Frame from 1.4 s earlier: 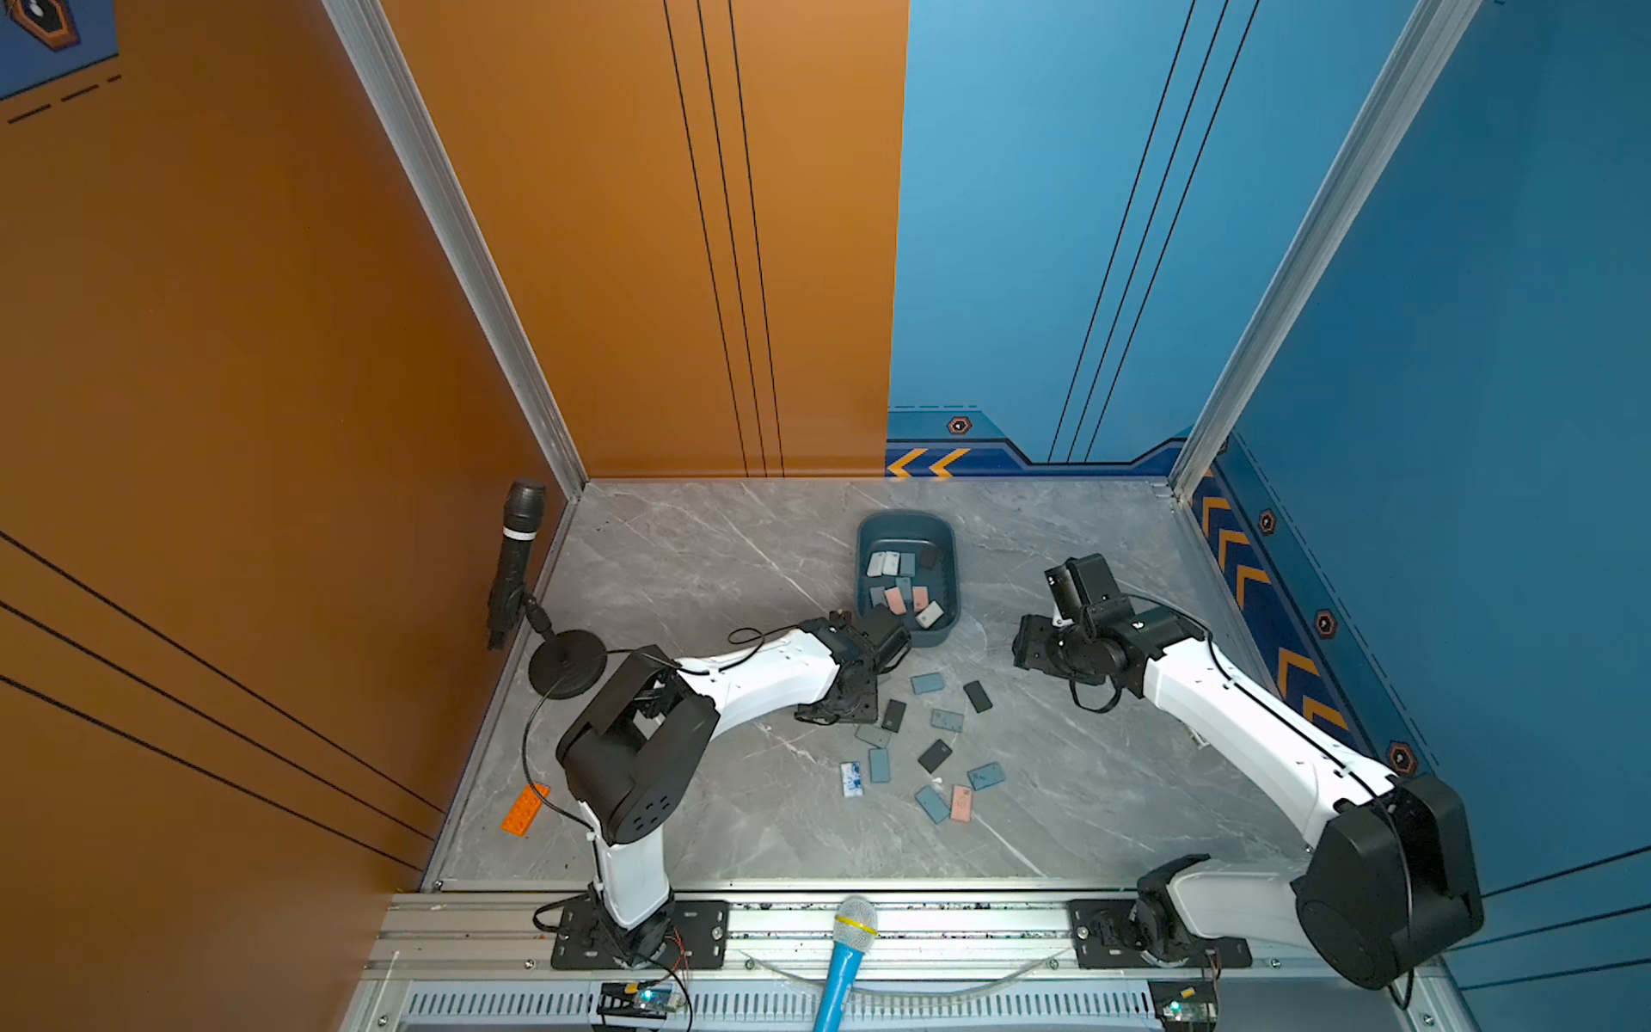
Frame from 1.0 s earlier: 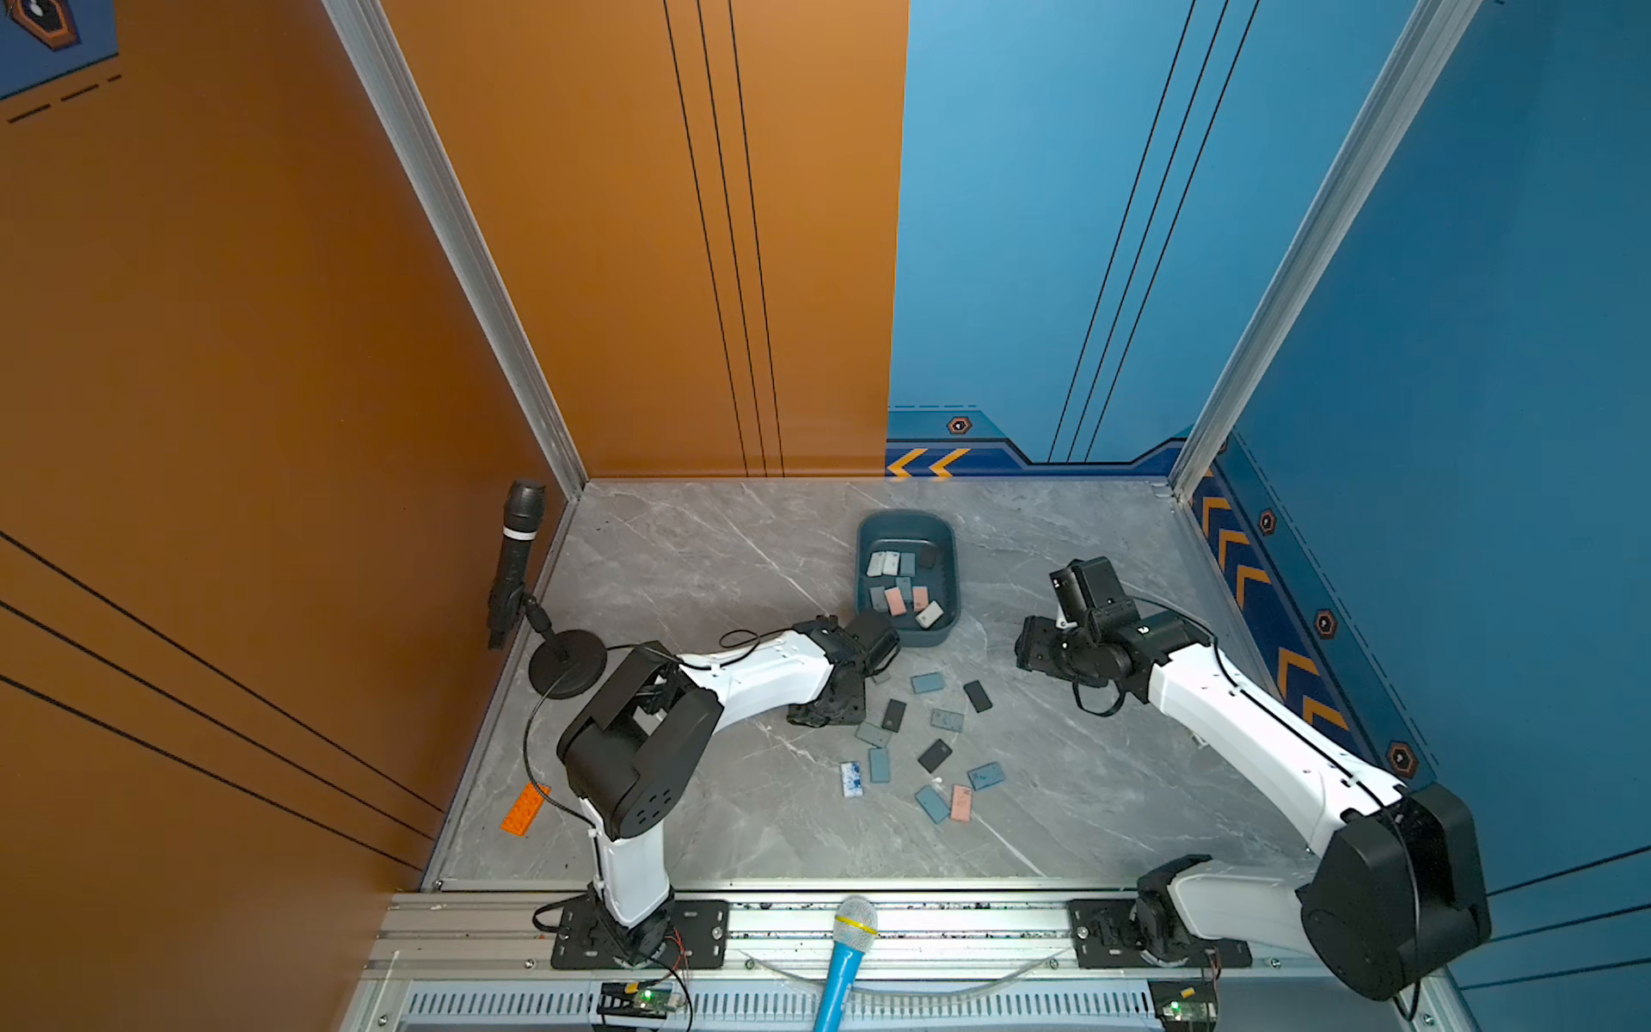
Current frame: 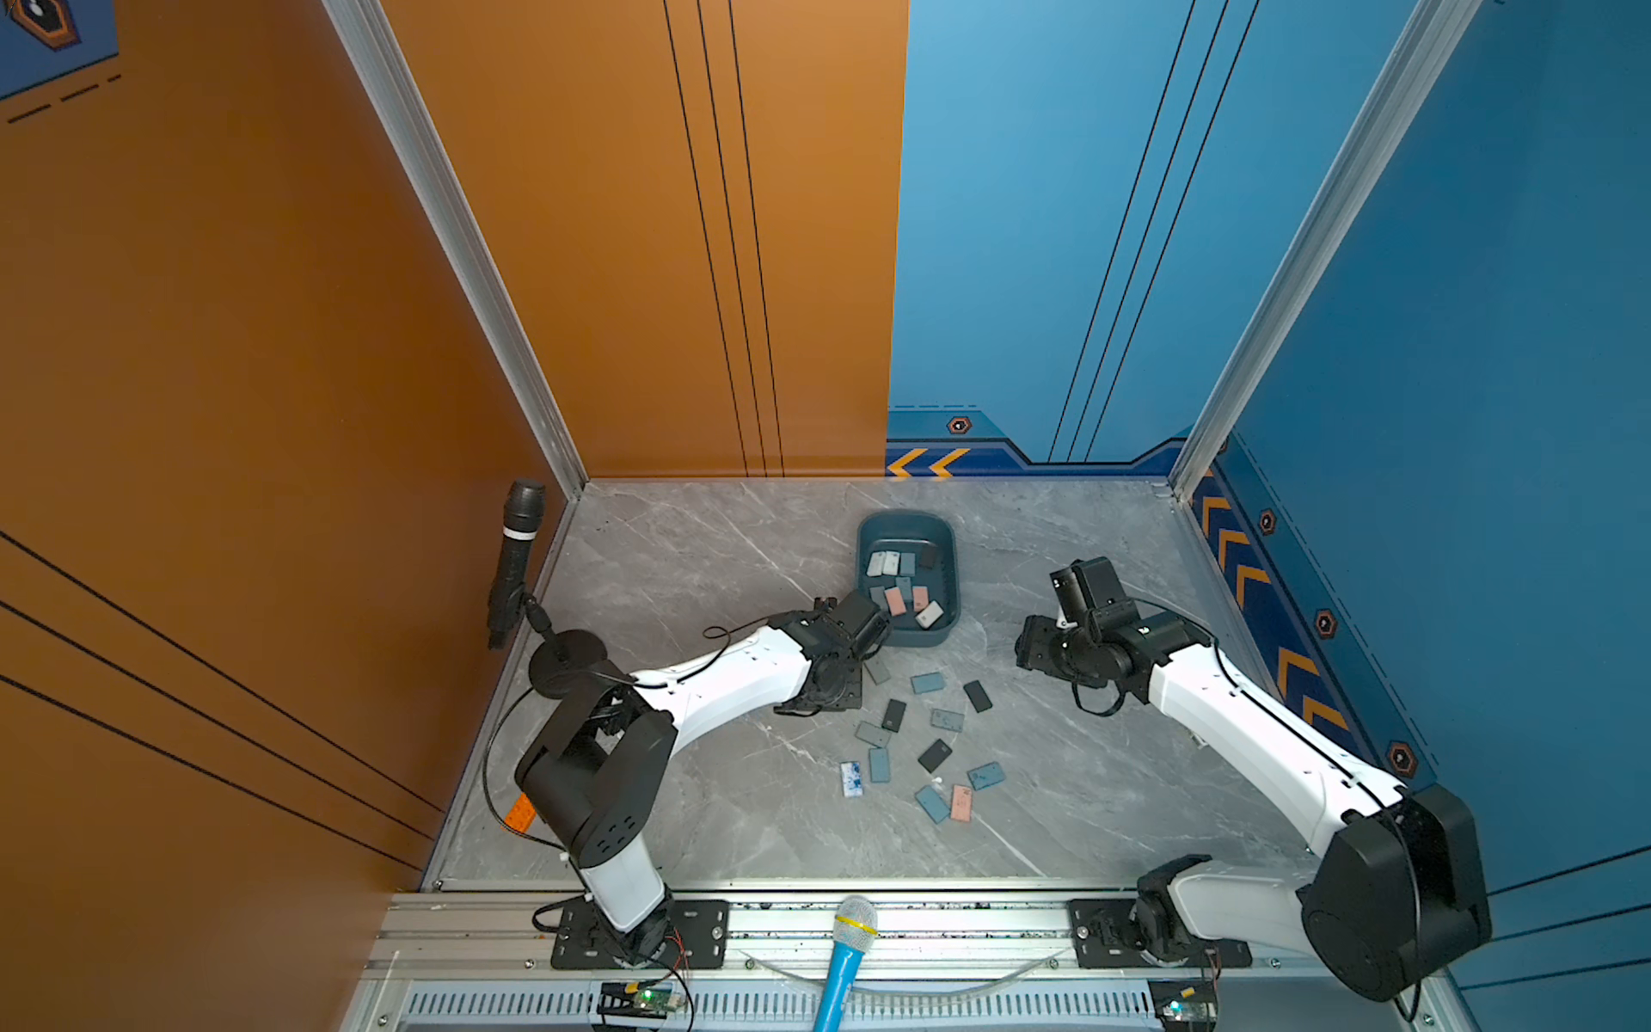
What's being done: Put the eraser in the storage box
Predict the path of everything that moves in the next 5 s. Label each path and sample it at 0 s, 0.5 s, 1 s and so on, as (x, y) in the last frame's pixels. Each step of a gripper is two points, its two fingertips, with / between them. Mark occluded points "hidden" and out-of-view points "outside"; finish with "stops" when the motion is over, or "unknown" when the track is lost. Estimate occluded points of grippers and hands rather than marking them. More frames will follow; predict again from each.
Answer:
robot's left gripper: (822, 693)/(833, 694) (884, 592)/(894, 592) (928, 585)/(937, 585) (927, 585)/(946, 583) (913, 568)/(934, 567) (878, 600)/(901, 602) (852, 636)/(876, 639) (836, 647)/(860, 649) (816, 658)/(840, 660) (798, 668)/(823, 669) (789, 681)/(813, 680)
robot's right gripper: (1018, 647)/(1058, 658) (1017, 647)/(1056, 659) (1022, 646)/(1060, 659) (1019, 653)/(1057, 667) (988, 673)/(1026, 682) (972, 700)/(1009, 707) (968, 692)/(1000, 695) (972, 697)/(990, 697) (975, 697)/(987, 697) (979, 694)/(991, 694) (960, 621)/(971, 621)

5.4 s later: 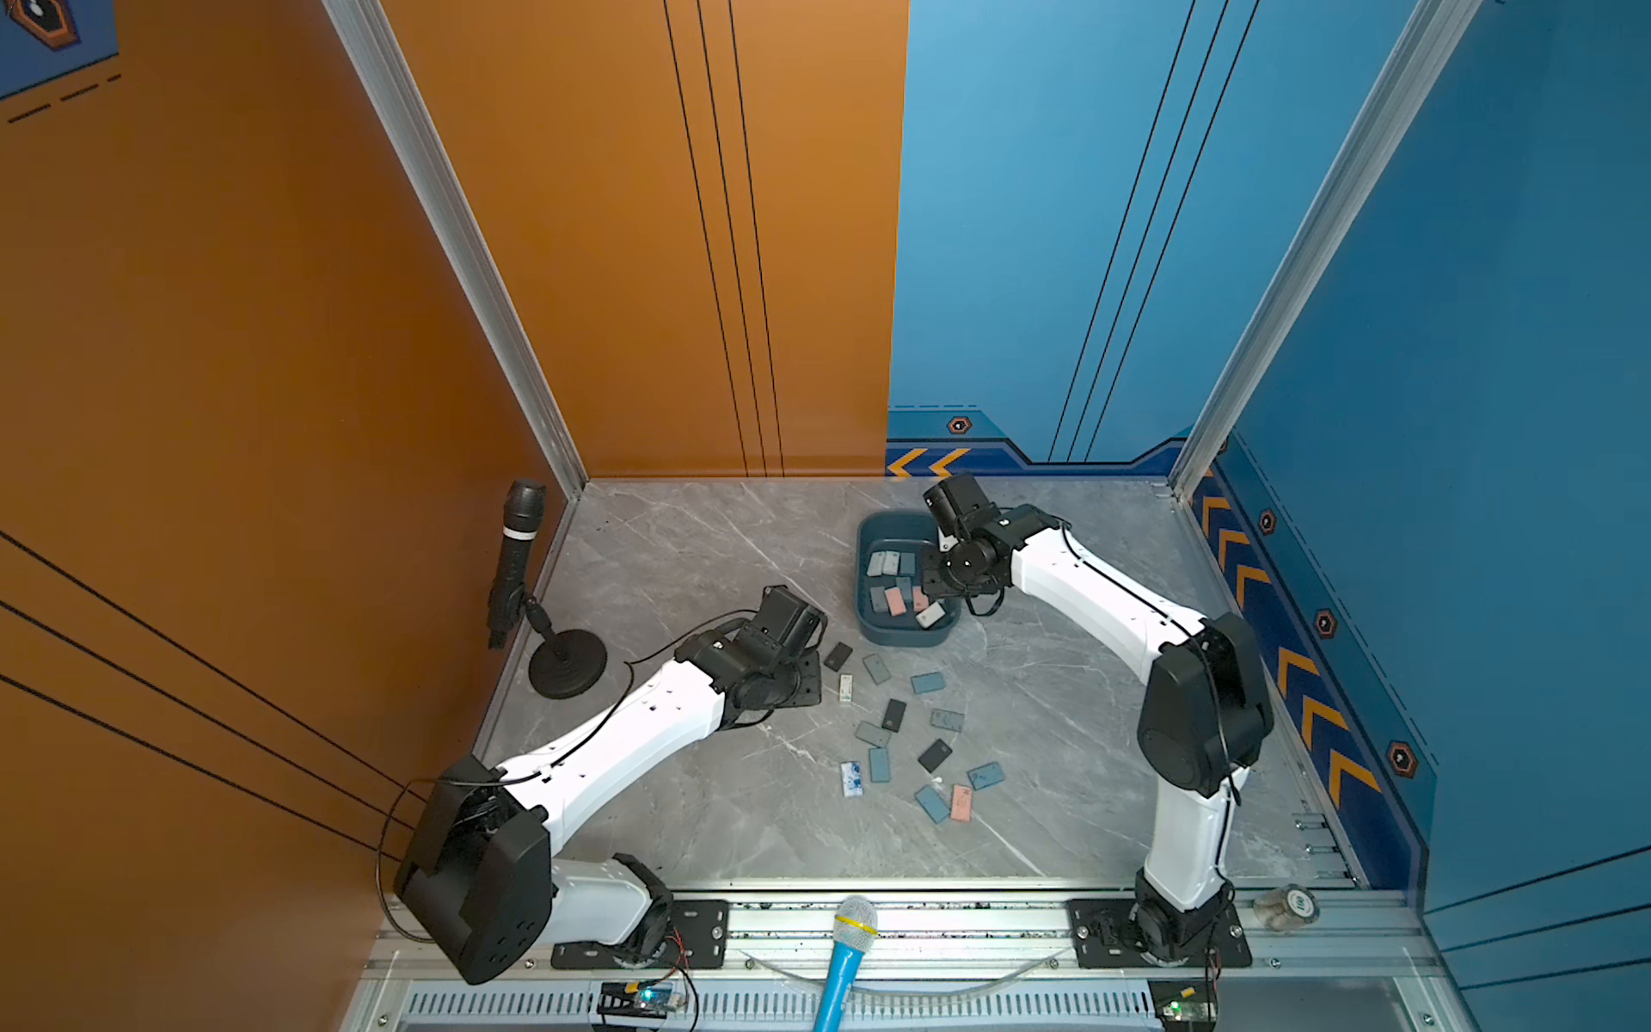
robot's left gripper: (787, 683)/(811, 681) (790, 691)/(814, 688) (790, 693)/(814, 691) (792, 697)/(817, 695) (804, 684)/(838, 684) (814, 672)/(845, 674) (823, 656)/(852, 658) (828, 656)/(839, 657) (820, 661)/(831, 662) (831, 618)/(842, 618) (892, 557)/(901, 556)
robot's right gripper: (932, 583)/(942, 583) (896, 581)/(905, 581) (882, 584)/(893, 585) (880, 579)/(902, 580) (923, 556)/(950, 558) (982, 602)/(1010, 606) (1009, 608)/(1037, 614) (1010, 610)/(1038, 617) (1013, 618)/(1041, 625) (1022, 625)/(1050, 633) (1026, 637)/(1053, 646)

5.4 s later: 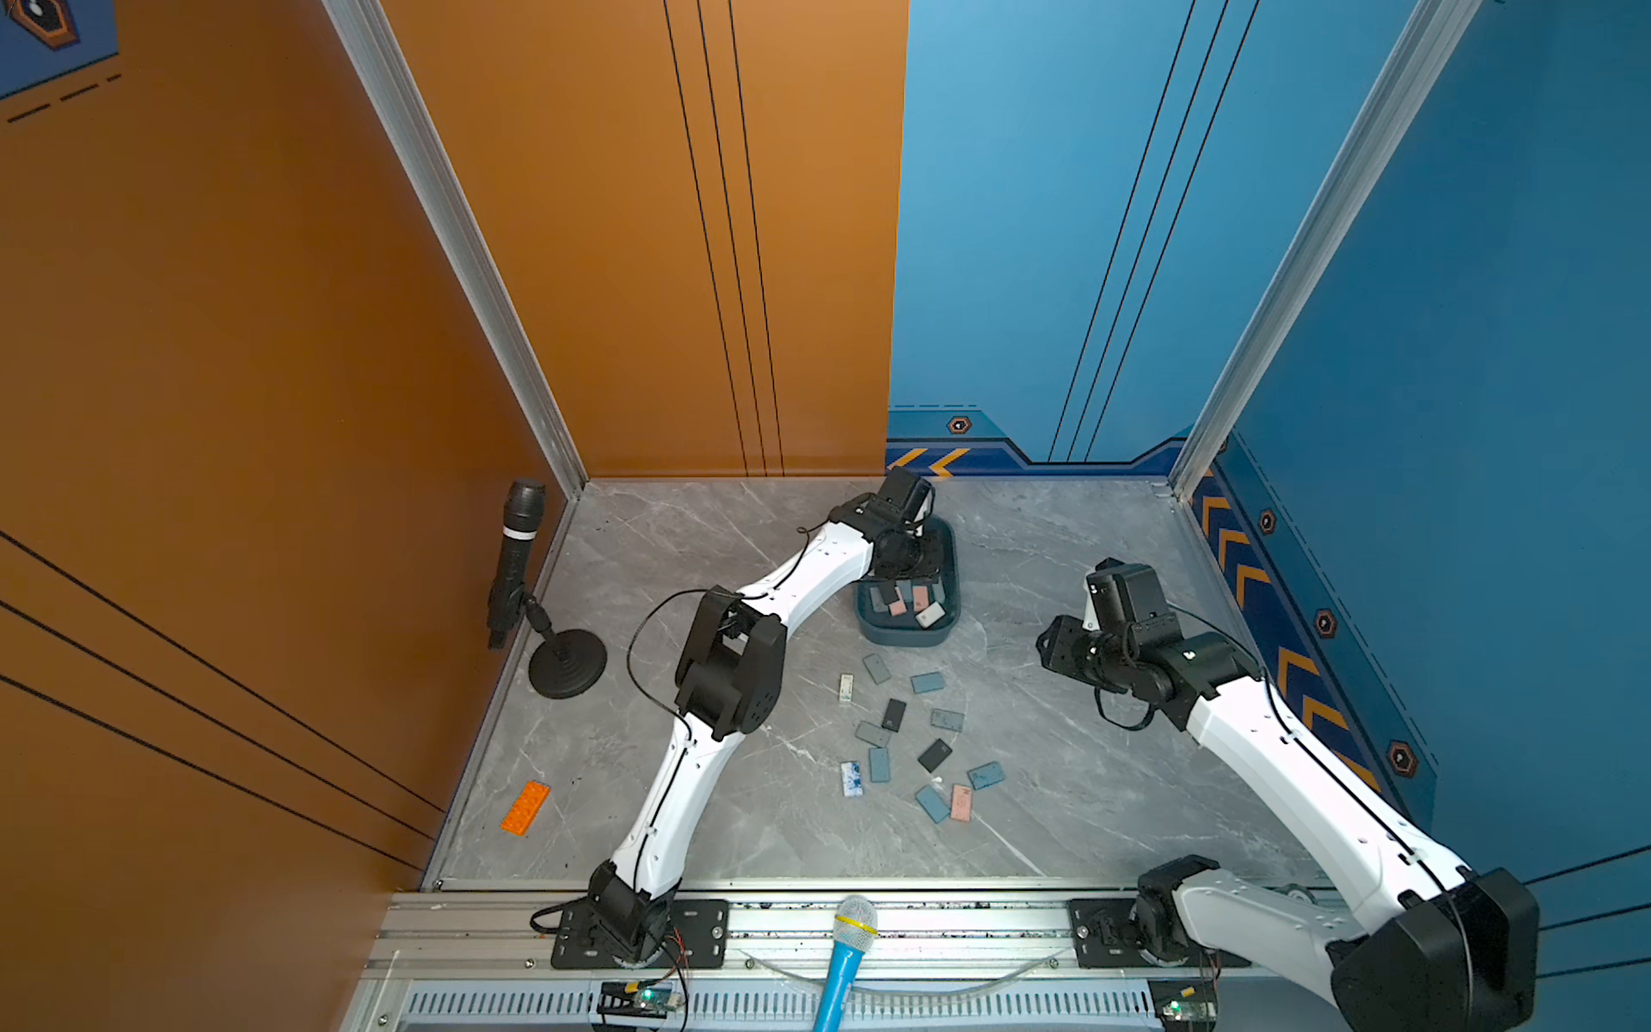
robot's left gripper: (930, 568)/(940, 567) (925, 576)/(947, 573) (921, 559)/(945, 556) (903, 564)/(927, 564) (882, 581)/(908, 584) (833, 617)/(861, 621) (815, 635)/(844, 639) (807, 641)/(835, 645) stops
robot's right gripper: (1039, 643)/(1066, 653) (1048, 647)/(1076, 658) (1050, 655)/(1077, 667) (1024, 700)/(1053, 710) (991, 730)/(1023, 737) (972, 753)/(1013, 758) (969, 756)/(1019, 762) (967, 760)/(1021, 762) stops

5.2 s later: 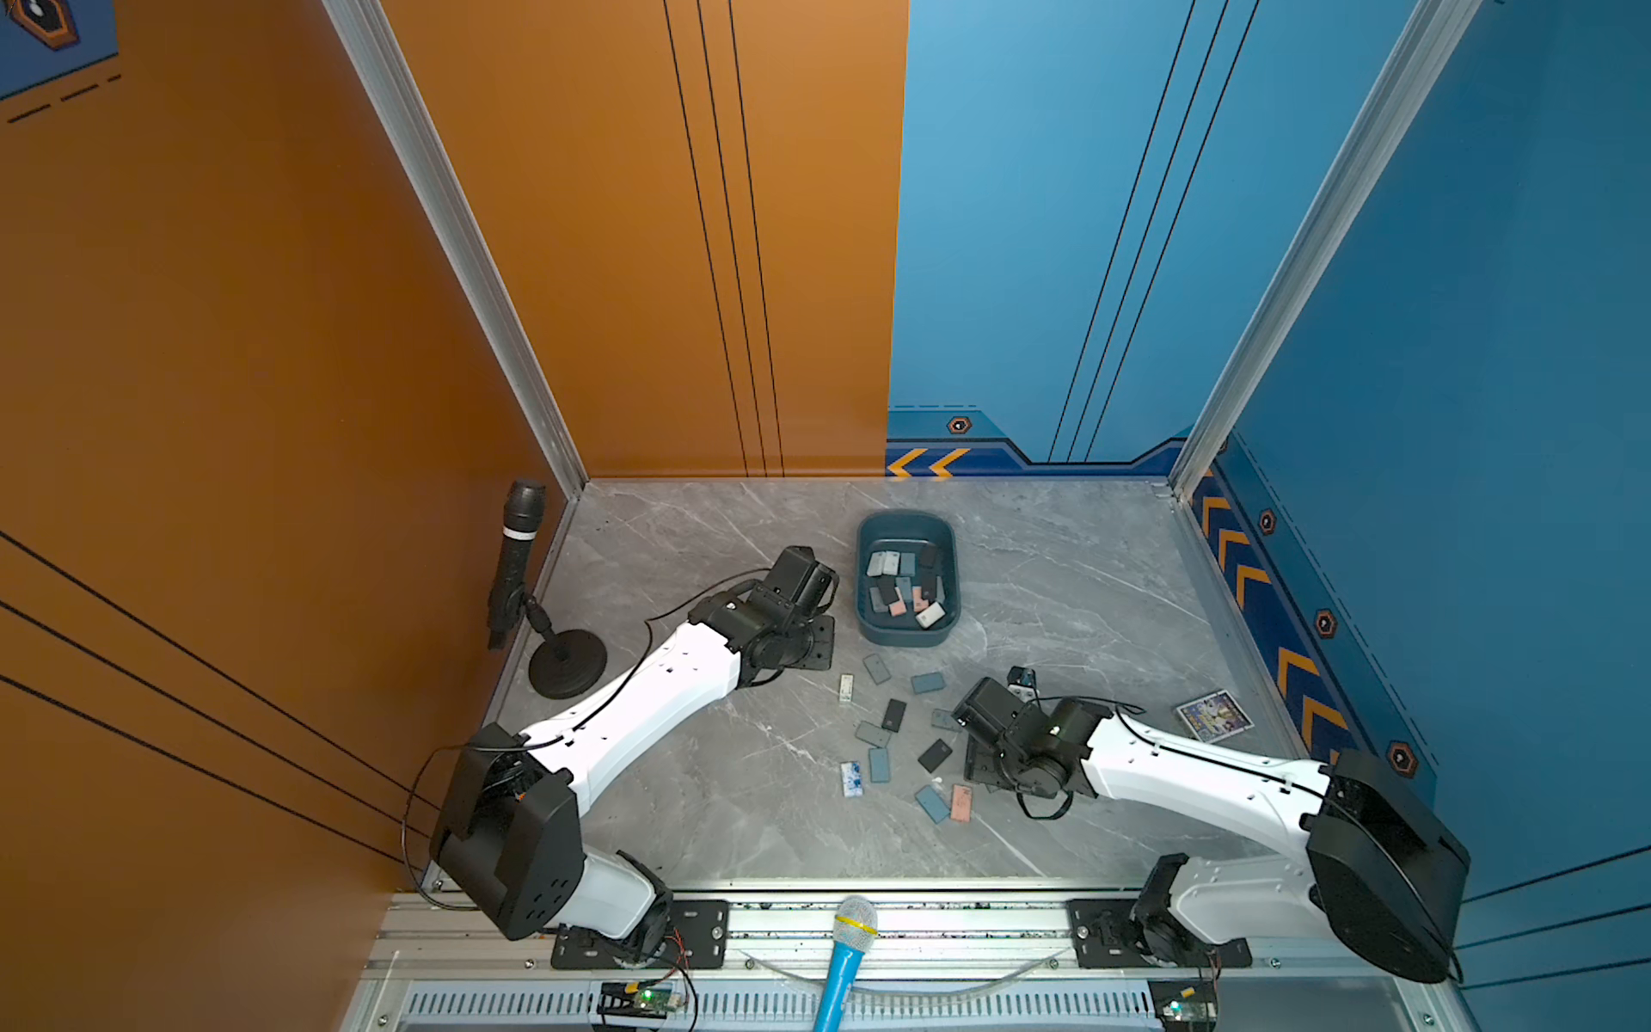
robot's right gripper: (974, 760)/(1020, 770) (978, 747)/(1023, 763) (977, 754)/(1020, 775) (978, 770)/(1023, 788) (1016, 785)/(1048, 800) (1032, 777)/(1062, 794) (1023, 775)/(1055, 793) (1021, 773)/(1048, 787) (1021, 775)/(1033, 782) (1020, 777)/(1032, 783) (1014, 752)/(1026, 757)

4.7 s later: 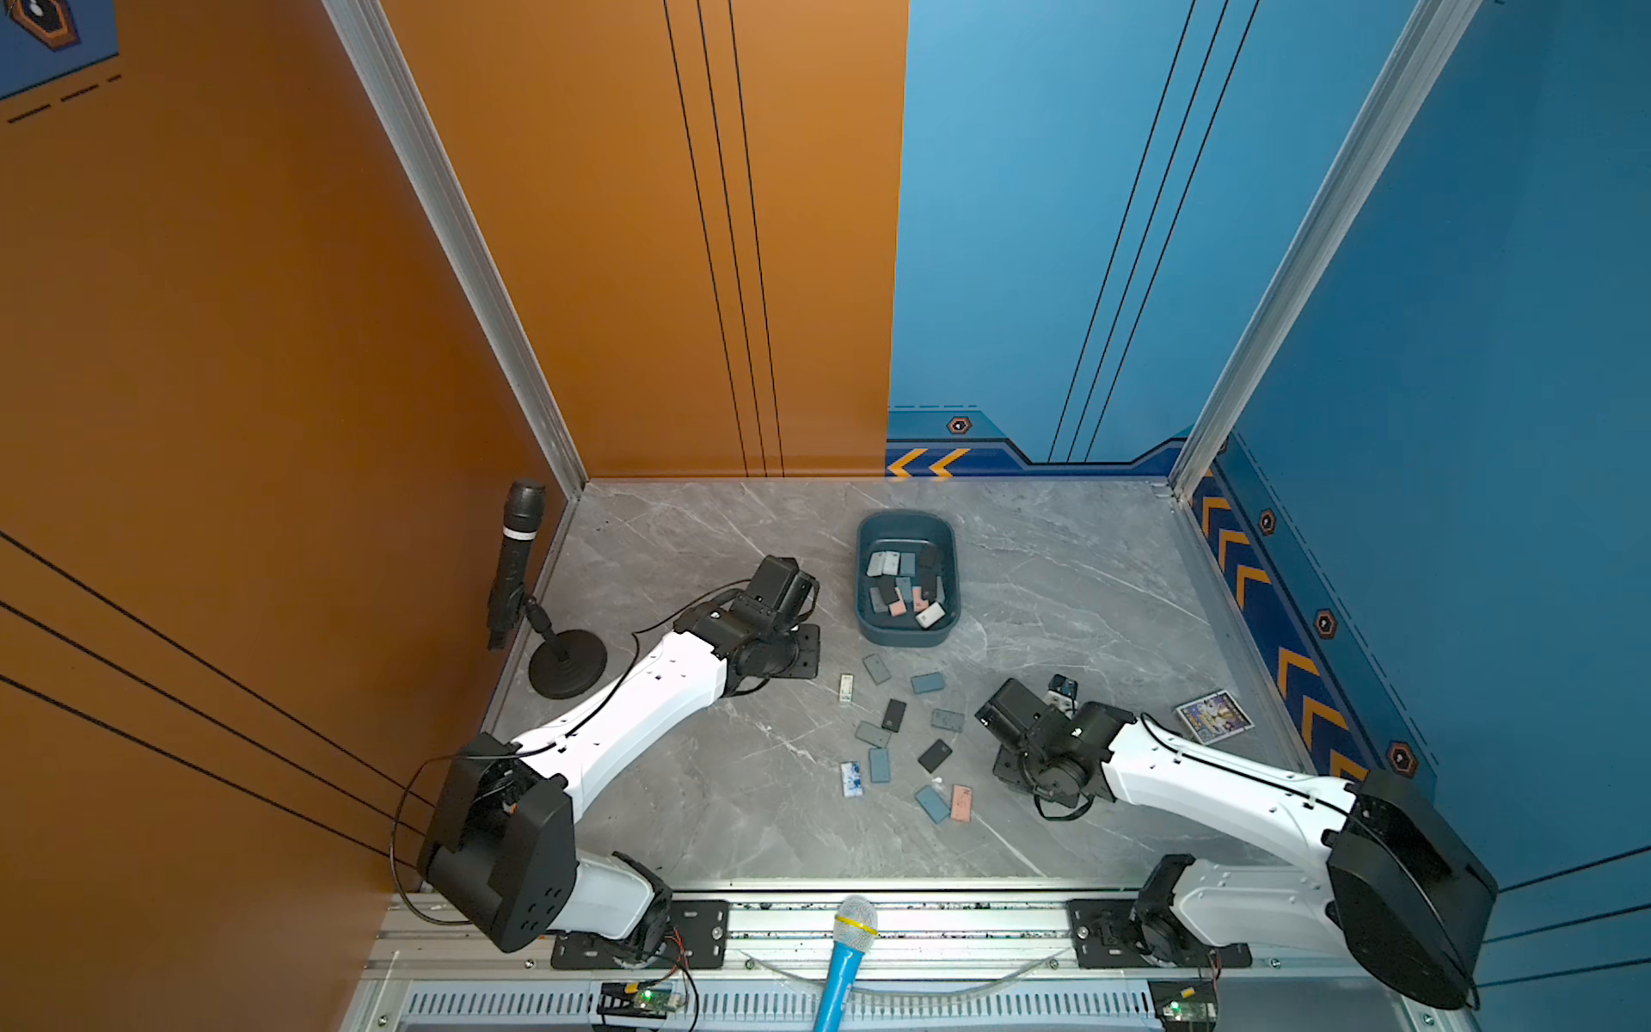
robot's left gripper: (786, 653)/(814, 654) (786, 653)/(814, 654) (786, 655)/(814, 655) (781, 665)/(809, 665) (774, 665)/(803, 664) (775, 664)/(804, 663) (781, 670)/(811, 669) (787, 700)/(821, 703) (792, 721)/(829, 727) (812, 713)/(851, 721) (822, 737)/(861, 745)
robot's right gripper: (1018, 767)/(1029, 772) (1013, 732)/(1025, 737) (985, 659)/(996, 662) (922, 580)/(932, 582) (891, 577)/(910, 581) (885, 559)/(921, 565) (878, 576)/(920, 580) (899, 595)/(941, 602) (924, 604)/(966, 612) (958, 599)/(997, 611) (970, 601)/(1008, 614)

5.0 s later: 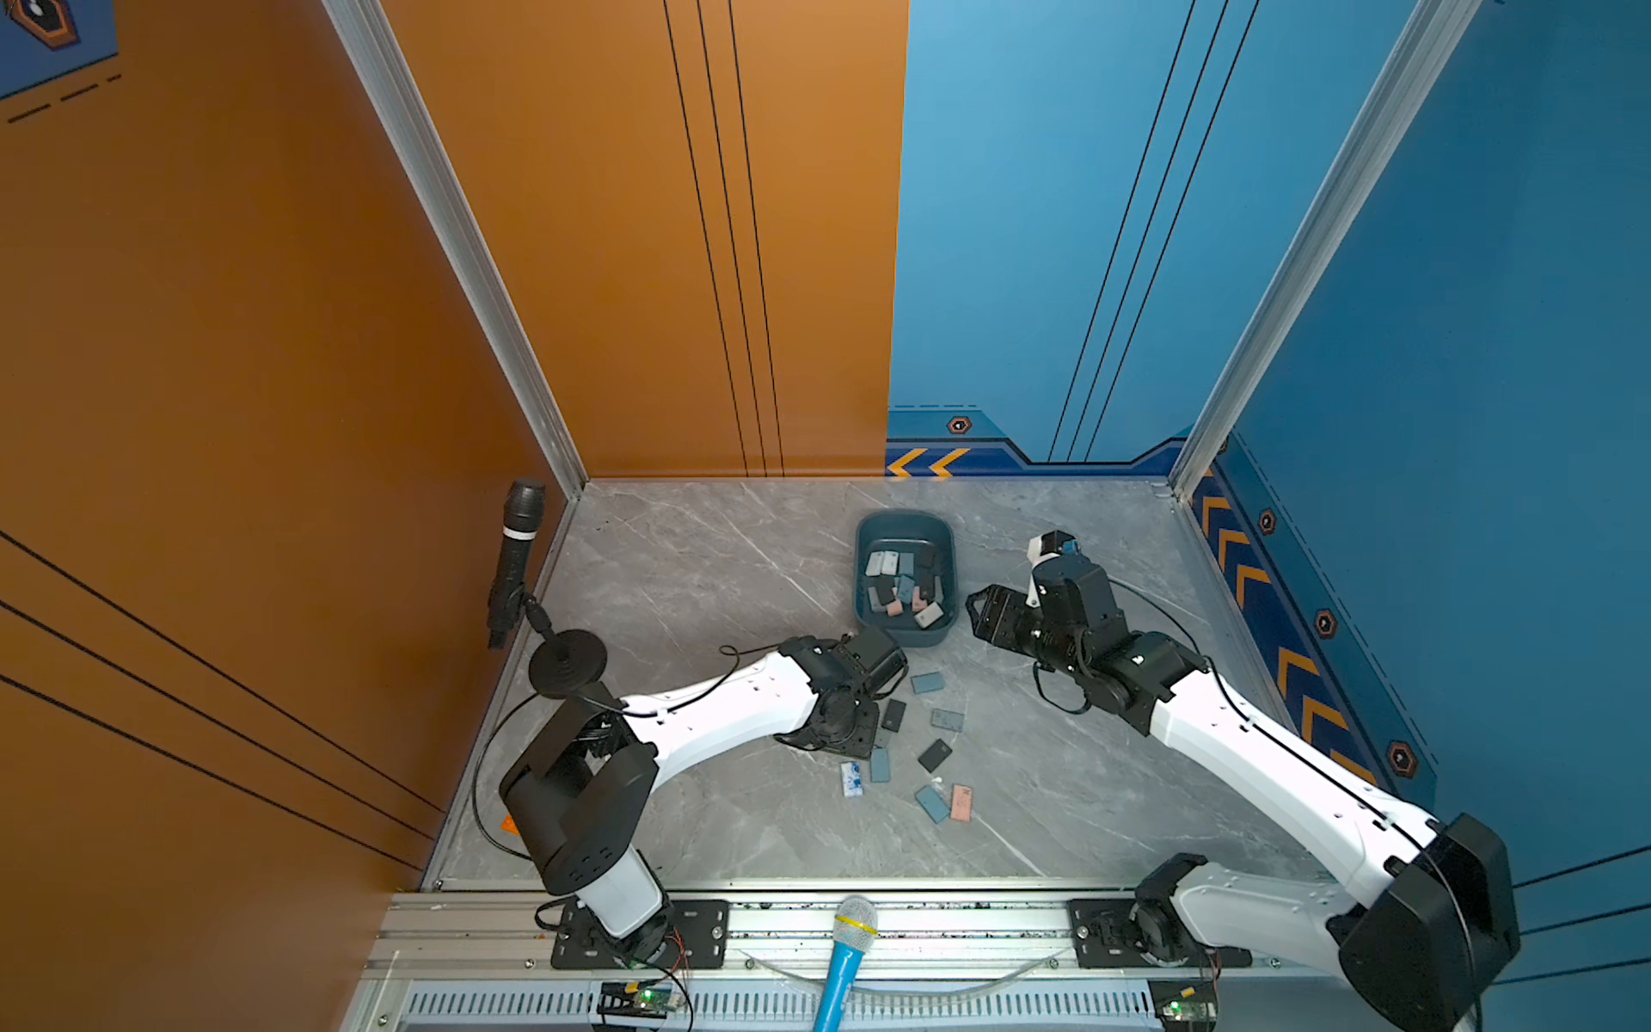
white and blue eraser: (851, 779) (851, 779) (851, 779) hidden hidden hidden hidden hidden hidden hidden (908, 573)
robot's left gripper: (822, 737)/(861, 745) (825, 762)/(865, 771) (828, 779)/(863, 787) (836, 784)/(851, 787) (830, 787)/(842, 789) (833, 750)/(845, 752) (870, 637)/(882, 638) (903, 572)/(913, 573) (896, 560)/(913, 560) (897, 556)/(923, 556) (883, 560)/(911, 562)
robot's right gripper: (970, 601)/(1008, 614) (976, 606)/(1014, 619) (979, 606)/(1017, 620) (980, 605)/(1018, 620) (985, 604)/(1023, 619) (989, 601)/(1027, 617) (998, 604)/(1035, 621) (1020, 601)/(1057, 620) (1024, 601)/(1060, 621) (1014, 612)/(1051, 630) (975, 710)/(1016, 717)

